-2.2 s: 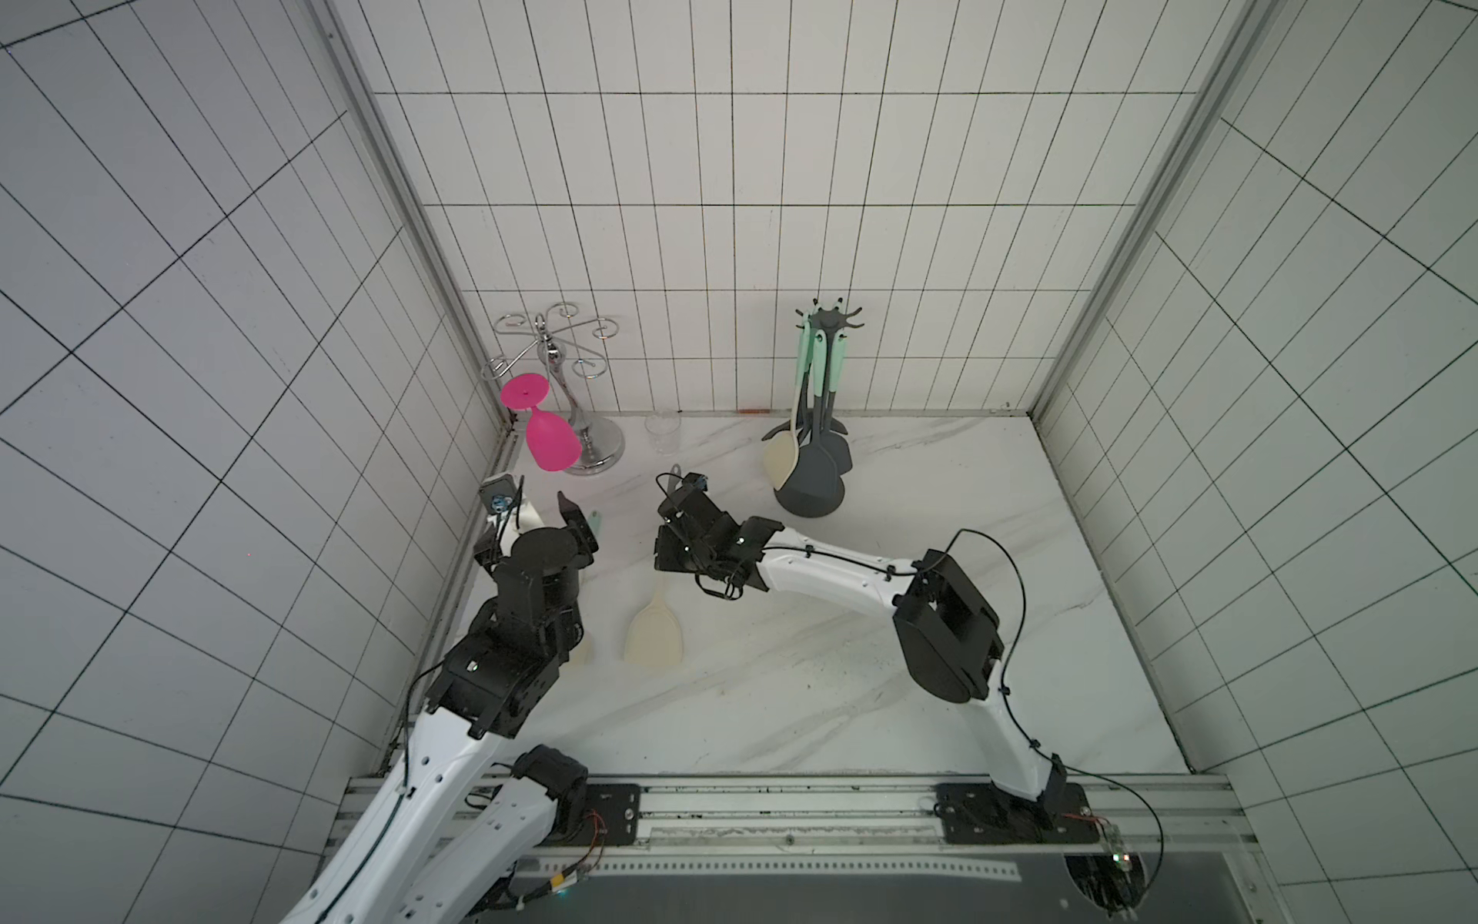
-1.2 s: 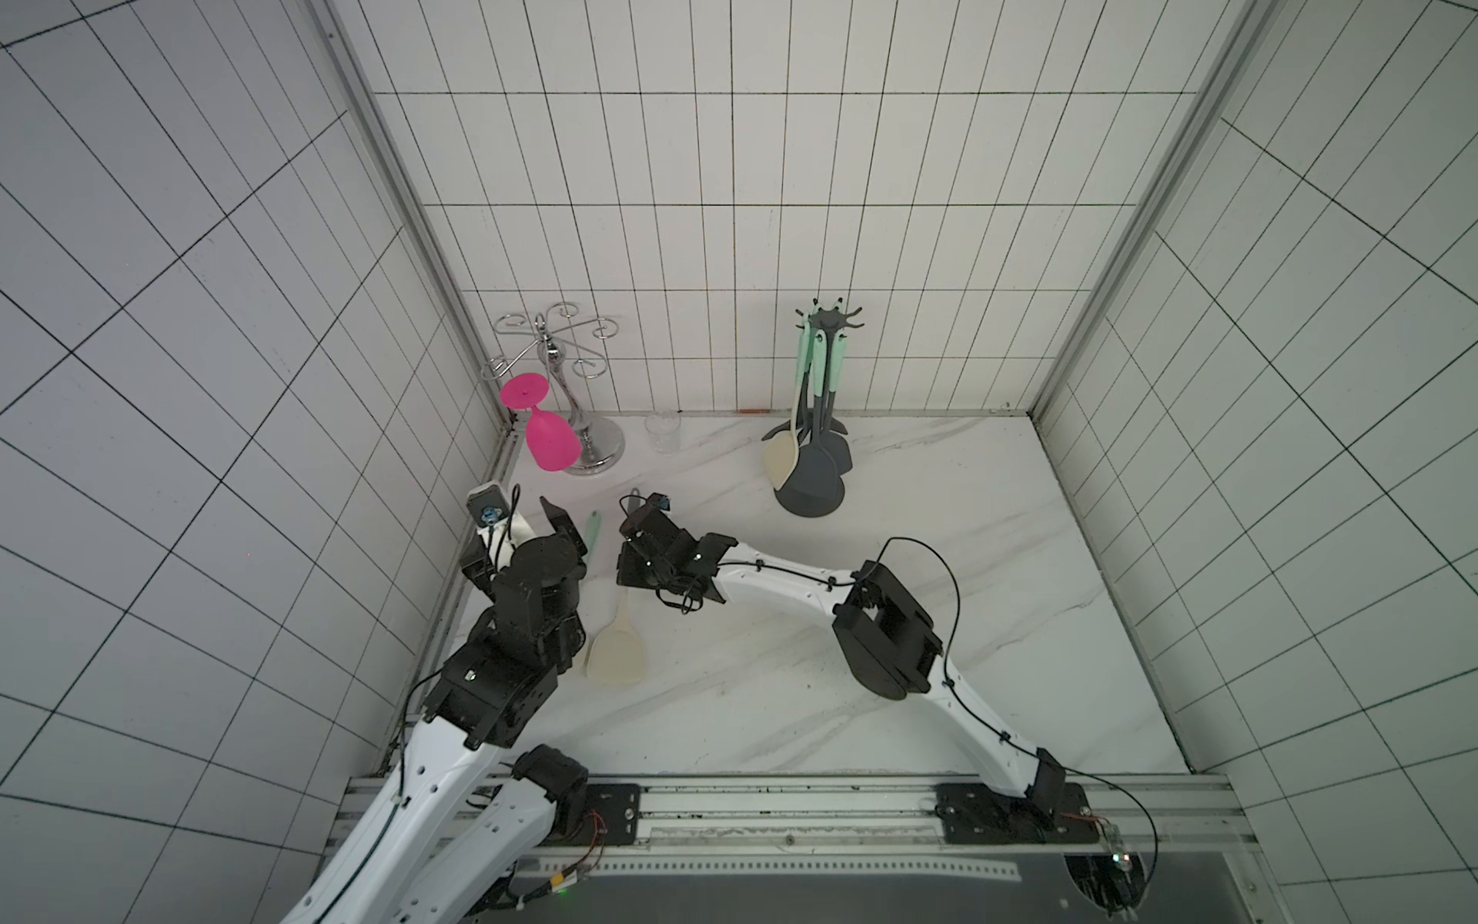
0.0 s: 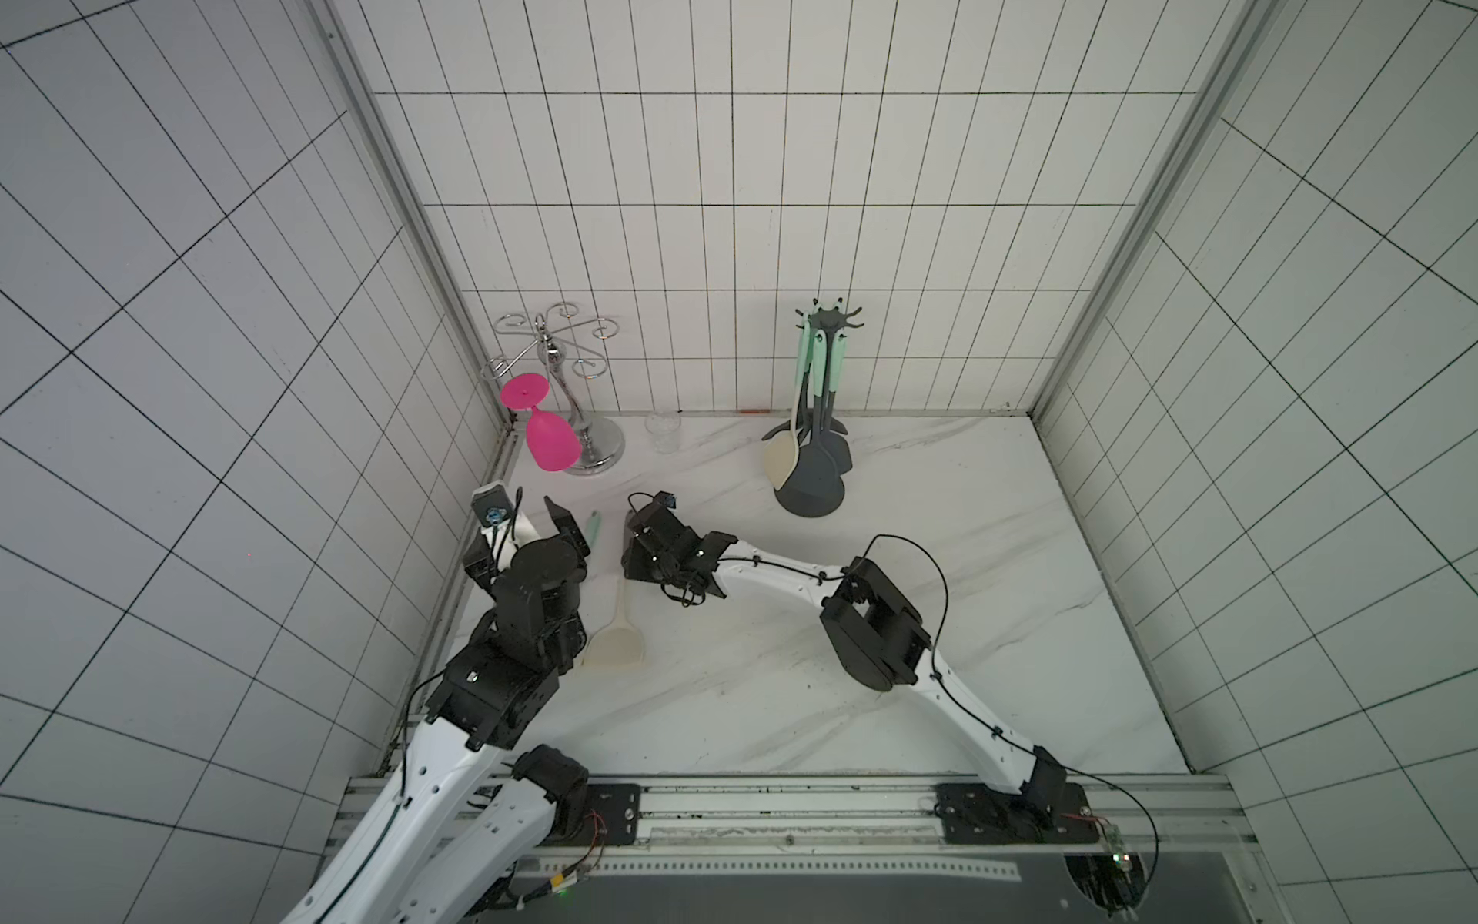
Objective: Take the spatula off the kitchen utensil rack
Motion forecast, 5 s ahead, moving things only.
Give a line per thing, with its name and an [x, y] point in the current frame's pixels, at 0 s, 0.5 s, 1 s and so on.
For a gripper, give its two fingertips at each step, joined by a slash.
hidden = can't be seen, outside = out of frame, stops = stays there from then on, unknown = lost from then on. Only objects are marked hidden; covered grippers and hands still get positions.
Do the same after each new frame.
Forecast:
dark spatula with mint handle: [836, 416] [836, 416] [836, 416] [836, 416] [836, 416] [834, 416] [832, 416] [833, 416] [841, 416] [856, 414] [888, 457]
robot's left gripper: [489, 529]/[547, 503] [552, 514]/[616, 507] [666, 506]/[716, 514] [740, 409]/[786, 416] [754, 312]/[791, 311] [780, 325]/[811, 319] [789, 331]/[817, 325] [792, 333]/[820, 328] [790, 336]/[817, 331] [787, 337]/[814, 332] [764, 346]/[795, 340]
robot's right gripper: [623, 557]/[641, 560] [663, 489]/[688, 486] [813, 499]/[839, 496] [882, 440]/[903, 446] [850, 398]/[868, 400] [828, 390]/[849, 388] [818, 385]/[844, 380] [822, 384]/[832, 381] [836, 382]/[843, 380] [847, 372]/[855, 369] [902, 380]/[911, 378]

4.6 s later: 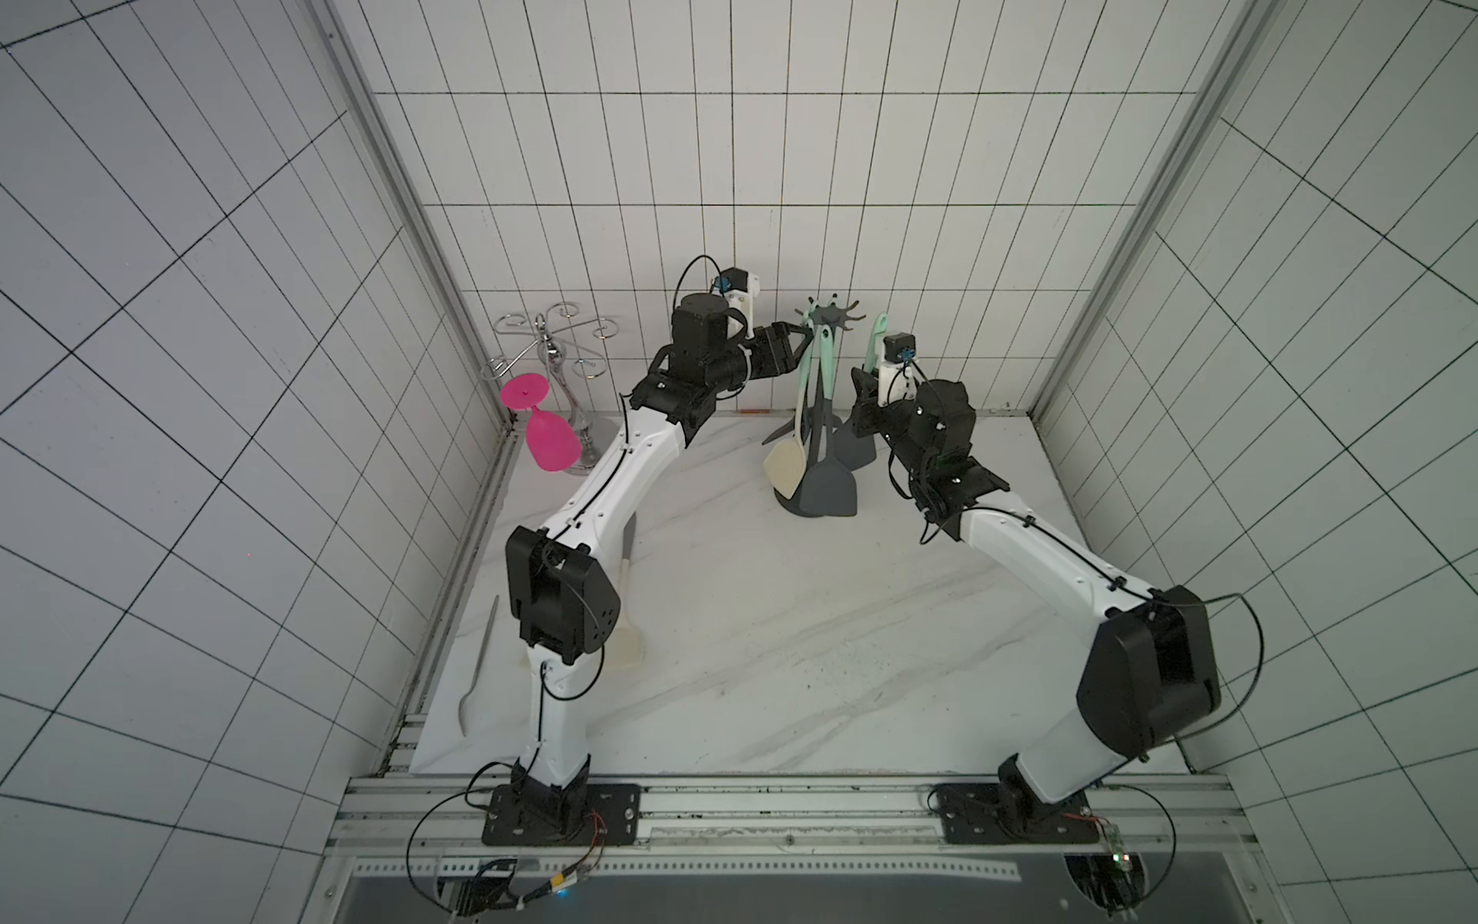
dark spatula with mint handle: [859, 413] [895, 468] [894, 517] [861, 548] [828, 543] [799, 534] [811, 563] [815, 585] [806, 594] [769, 590] [703, 606]
robot's left gripper: [785, 339]/[813, 334] [761, 347]/[793, 342] [769, 436]/[806, 448] [822, 528]/[856, 553] [841, 562]/[842, 563] [807, 549]/[808, 549] [805, 572]/[807, 574] [791, 546]/[817, 561] [818, 544]/[842, 553] [792, 546]/[794, 547] [698, 566]/[700, 565]
robot's right gripper: [854, 370]/[863, 368] [905, 393]/[915, 392] [904, 469]/[912, 469] [862, 494]/[869, 495] [855, 493]/[872, 497] [825, 471]/[844, 474] [812, 452]/[815, 454] [830, 490]/[836, 491] [821, 490]/[828, 491] [810, 491]/[832, 494] [819, 502]/[843, 504]

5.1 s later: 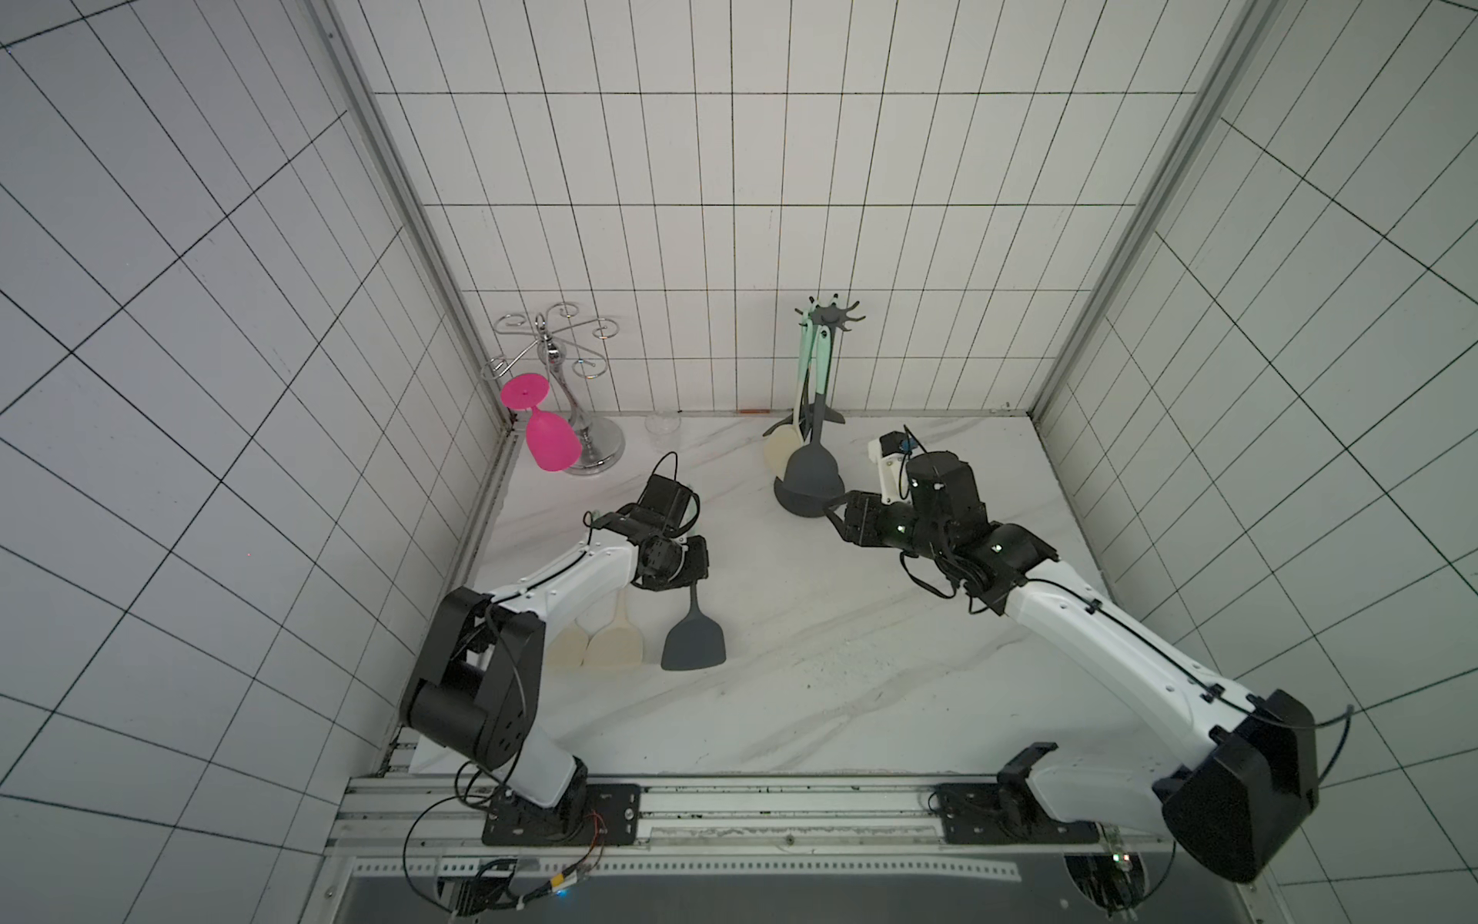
robot's left gripper: [697, 574]/[699, 574] [693, 578]/[696, 578] [680, 586]/[683, 586] [678, 583]/[685, 582] [671, 584]/[692, 580] [672, 540]/[695, 537] [704, 408]/[727, 407] [781, 355]/[802, 359] [807, 376]/[827, 378] [817, 391]/[835, 391] [845, 392]/[847, 393]
robot's right gripper: [823, 507]/[847, 509] [834, 515]/[859, 517] [837, 517]/[861, 520] [836, 519]/[861, 521] [837, 520]/[862, 522] [856, 500]/[884, 503] [868, 431]/[894, 434] [860, 344]/[885, 347] [835, 282]/[854, 284] [835, 298]/[840, 298] [835, 302]/[839, 302]

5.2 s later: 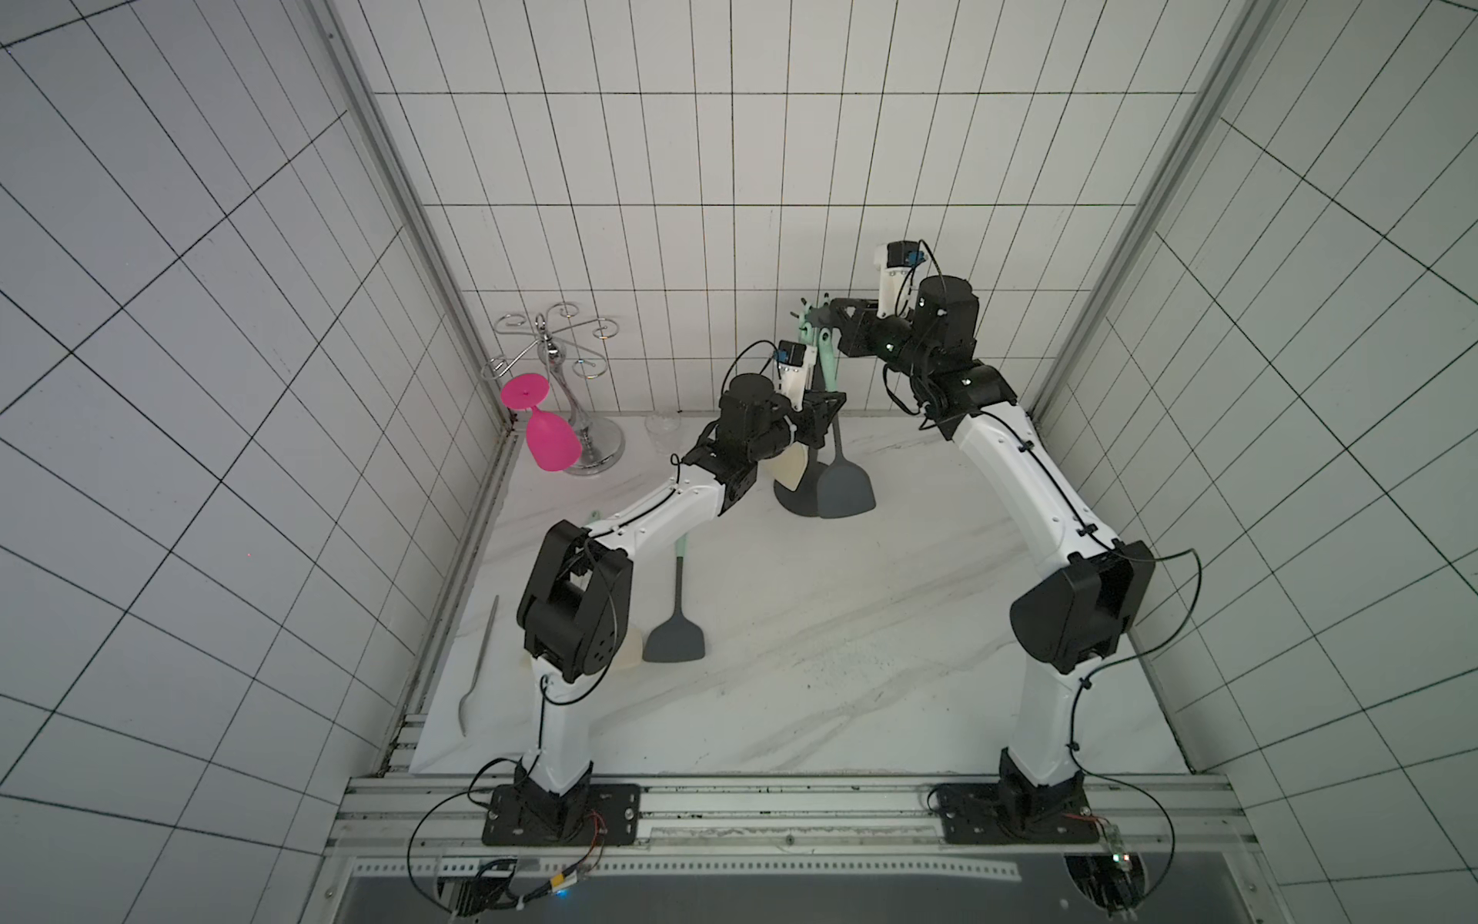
dark spatula with mint handle: [841, 450] [823, 463] [804, 471] [781, 472] [767, 461] [738, 467] [712, 492] [703, 526] [703, 537] stops
robot's left gripper: [840, 395]/[843, 396] [832, 402]/[834, 403] [823, 406]/[826, 407] [813, 404]/[815, 405] [803, 391]/[805, 393] [773, 388]/[774, 390] [704, 395]/[706, 395] [718, 440]/[719, 440] stops
robot's right gripper: [837, 303]/[840, 303] [838, 306]/[842, 306] [839, 306]/[842, 306] [838, 306]/[841, 306] [841, 306]/[843, 306] [831, 305]/[852, 308] [861, 364]/[884, 365] [779, 558]/[798, 558] [732, 563]/[745, 564] [729, 561]/[742, 560] [741, 551]/[755, 547]

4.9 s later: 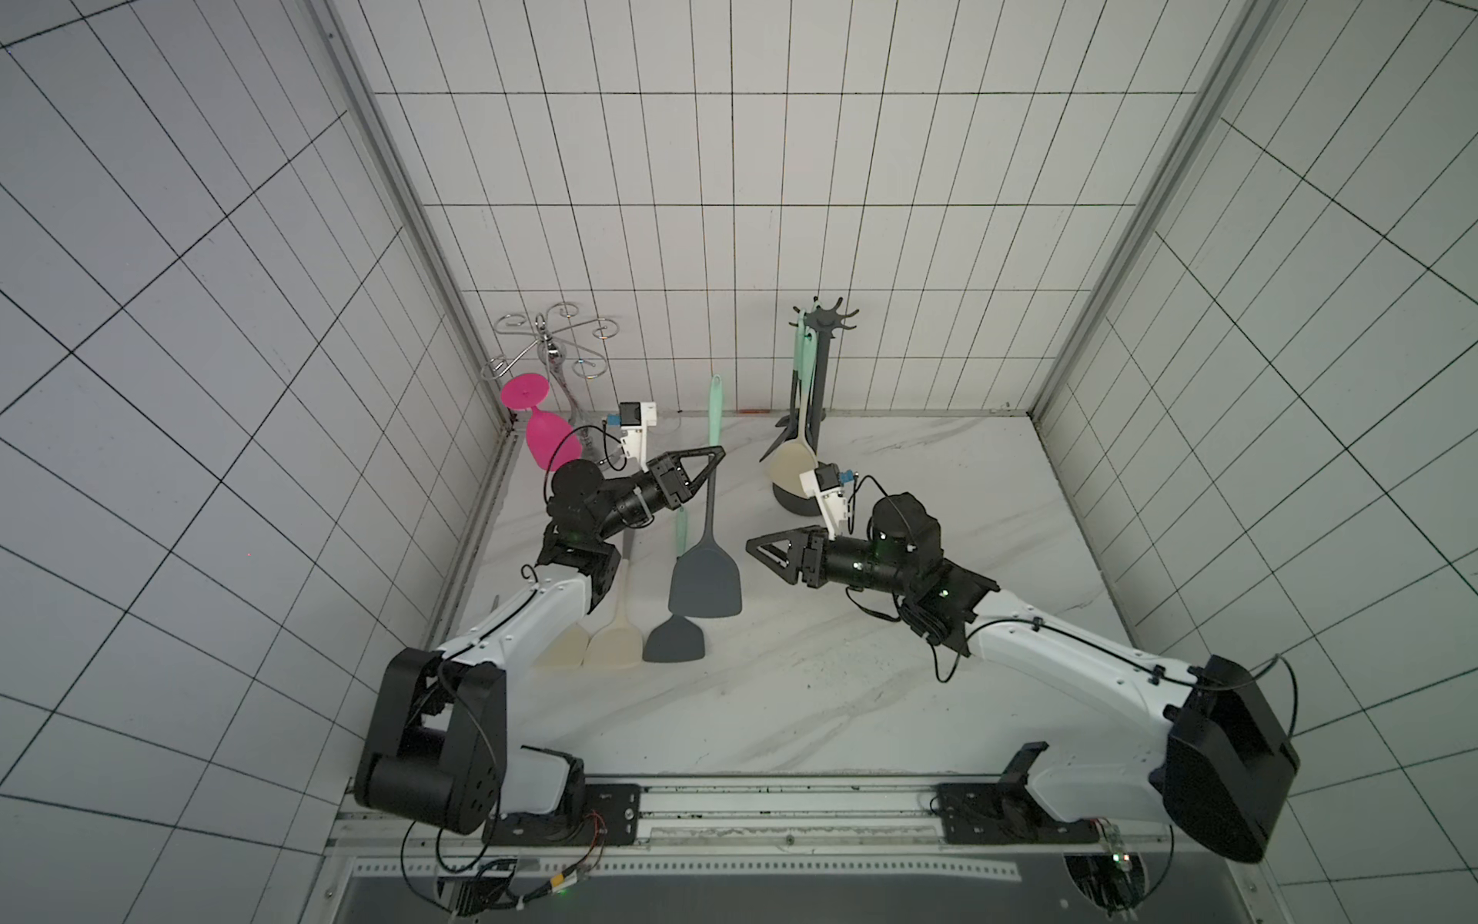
dark spatula with mint handle: [707, 541] [707, 543] [732, 543] [734, 547] [737, 552] [744, 582] [736, 609] stops
robot's left gripper: [721, 451]/[722, 451] [723, 451]/[723, 451] [708, 464]/[721, 461] [739, 513]/[753, 511] [738, 520]/[740, 520] [753, 567]/[754, 567] [741, 585]/[743, 585] [729, 586]/[730, 586] [721, 584]/[735, 583] [719, 567]/[734, 565] [725, 474]/[742, 473]
robot's right gripper: [746, 546]/[760, 542] [705, 589]/[713, 587] [732, 594]/[735, 593] [746, 594]/[749, 594] [747, 596]/[765, 592] [831, 555]/[853, 553] [841, 564]/[864, 562] [839, 566]/[862, 564] [837, 568]/[861, 566] [843, 559]/[866, 558] [851, 462]/[876, 462]

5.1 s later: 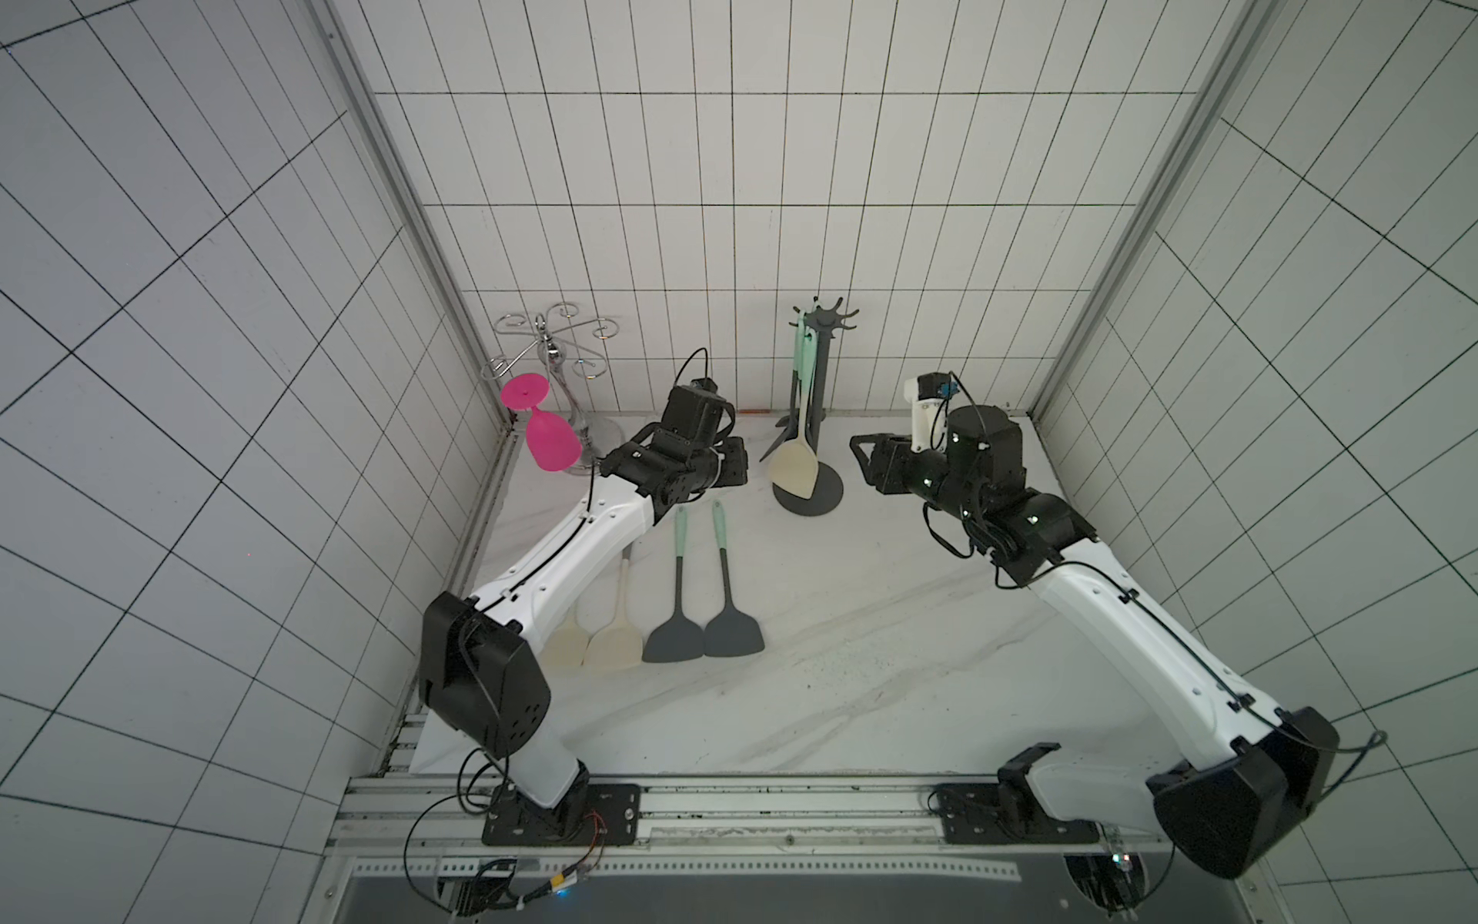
cream spatula with mint handle: [794, 432] [794, 432] [794, 432] [794, 432] [804, 440] [784, 444] [763, 477] [767, 544] [773, 571] [780, 556] [783, 550]
robot's left gripper: [725, 460]/[746, 458] [759, 399]/[783, 399] [788, 369]/[813, 370] [800, 379]/[818, 381] [809, 382]/[811, 382] [790, 374]/[792, 375] [726, 415]/[729, 415] [731, 507]/[733, 506] [742, 505]/[744, 504] [737, 485]/[762, 480] [776, 517]/[785, 513]
robot's right gripper: [852, 441]/[879, 442] [850, 345]/[878, 349] [836, 294]/[862, 298] [832, 306]/[857, 310] [832, 328]/[856, 331] [839, 329]/[863, 333] [879, 432]/[905, 432] [815, 596]/[844, 591] [790, 609]/[802, 605] [817, 577]/[820, 577] [796, 583]/[798, 584]

